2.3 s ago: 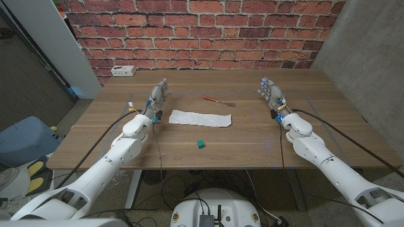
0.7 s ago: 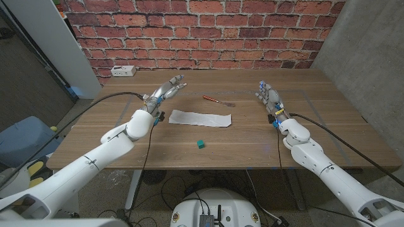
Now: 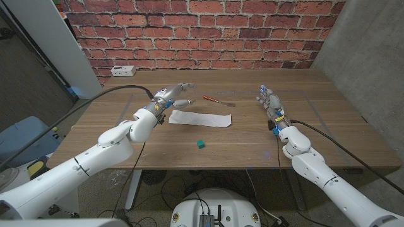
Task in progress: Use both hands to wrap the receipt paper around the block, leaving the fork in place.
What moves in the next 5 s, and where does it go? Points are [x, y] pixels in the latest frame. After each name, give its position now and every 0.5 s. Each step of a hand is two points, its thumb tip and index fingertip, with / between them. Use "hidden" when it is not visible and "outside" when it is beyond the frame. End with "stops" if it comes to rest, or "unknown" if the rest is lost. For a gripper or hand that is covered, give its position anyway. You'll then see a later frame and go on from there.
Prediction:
left robot hand: [194, 101]/[195, 85] [200, 109]/[202, 93] [203, 119]/[209, 102] [203, 126]/[212, 110] [202, 132]/[213, 120] [202, 137]/[213, 127] [202, 143]/[213, 133] [202, 148]/[213, 140] [202, 148]/[212, 142] [201, 148]/[210, 145] [201, 148]/[208, 146]
right robot hand: [256, 98]/[262, 86] [259, 101]/[264, 89] [261, 103]/[266, 91] [261, 104]/[266, 93] [261, 107]/[266, 96] [261, 111]/[267, 99] [262, 114]/[268, 103] stops

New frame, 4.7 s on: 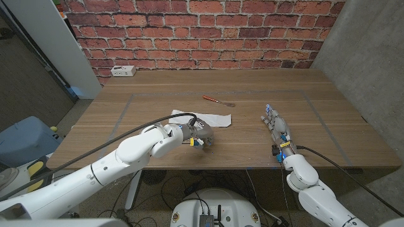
small green block: [201, 144] [201, 145] [202, 143] [200, 132] [198, 122] [200, 118] [201, 115] hidden hidden hidden hidden
left robot hand: [201, 148]/[209, 146] [201, 148]/[207, 147] [200, 146]/[205, 145] [198, 135]/[204, 134] [196, 125]/[202, 123] [199, 121]/[204, 120] [201, 119]/[206, 118] [204, 121]/[208, 119] [204, 120]/[209, 117] stops

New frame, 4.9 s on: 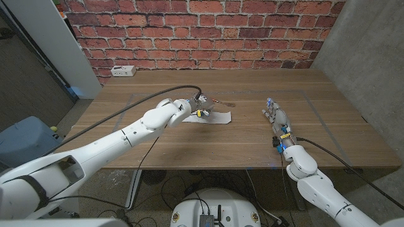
left robot hand: [204, 118]/[209, 115] [205, 117]/[210, 113] [205, 118]/[211, 113] [206, 117]/[213, 110] [207, 117]/[214, 107] [209, 112]/[212, 103] [204, 107]/[205, 99] [195, 105]/[196, 98] [186, 105]/[186, 99] [178, 107]/[178, 101] [173, 110]/[170, 102]
right robot hand: [263, 110]/[269, 99] [263, 110]/[269, 99] [263, 109]/[270, 98] [262, 109]/[266, 97] [261, 109]/[262, 96] [256, 108]/[252, 97] [247, 107]/[242, 100] [236, 110]/[232, 104] [229, 112]/[226, 106] [224, 115]/[221, 110] [221, 118]/[218, 113]

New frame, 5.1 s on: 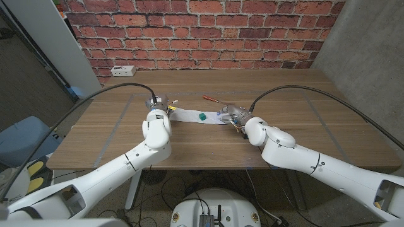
small green block: [203, 117] [203, 117] [203, 117] [201, 117] [199, 118] [201, 122] [198, 123] [195, 122] [194, 119] [194, 118] [197, 117]
left robot hand: [172, 111]/[169, 103] [174, 110]/[168, 105] [179, 110]/[173, 107] [178, 110]/[173, 107] [177, 109]/[174, 107] [180, 107]/[177, 104] [178, 106]/[175, 103] [175, 106]/[173, 102] [173, 104]/[171, 101] [174, 103]/[172, 100] [178, 101]/[176, 98]
right robot hand: [221, 119]/[218, 113] [221, 119]/[218, 115] [223, 120]/[221, 117] [224, 121]/[222, 117] [225, 122]/[223, 118] [225, 123]/[224, 119] [226, 121]/[225, 115] [227, 119]/[223, 114] [225, 121]/[219, 118] [223, 125]/[215, 121] [222, 127]/[216, 122]

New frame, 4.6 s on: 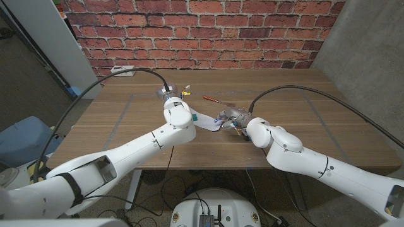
small green block: [194, 117] [198, 117] [201, 117] [205, 116] [207, 118] [206, 120] stops
white receipt paper strip: [194, 118] [197, 117] [201, 116] [203, 115] stops
left robot hand: [174, 103]/[172, 100] [179, 101]/[177, 97] [184, 98]/[181, 95] stops
right robot hand: [222, 126]/[215, 121] [222, 127]/[216, 123] [222, 128]/[217, 124] [222, 128]/[218, 125] [224, 128]/[223, 124] [228, 123]/[227, 119] [228, 121]/[226, 118] [228, 121]/[226, 118] [220, 121]/[220, 115] [210, 120]/[211, 112] [206, 121]/[206, 114]

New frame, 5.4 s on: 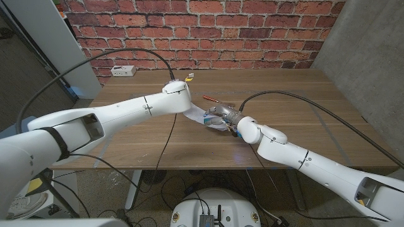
small green block: [207, 122] [206, 121] [205, 120] [204, 119] [203, 117] [202, 117] [201, 116] stops
right robot hand: [205, 123]/[205, 115] [204, 123]/[204, 115] [203, 122]/[204, 115] [205, 118]/[204, 111] [207, 113]/[203, 108] [212, 116]/[209, 111] [217, 119]/[215, 115] [221, 122]/[220, 118] [222, 124]/[222, 121] [224, 127]/[223, 124] [224, 128]/[223, 125]

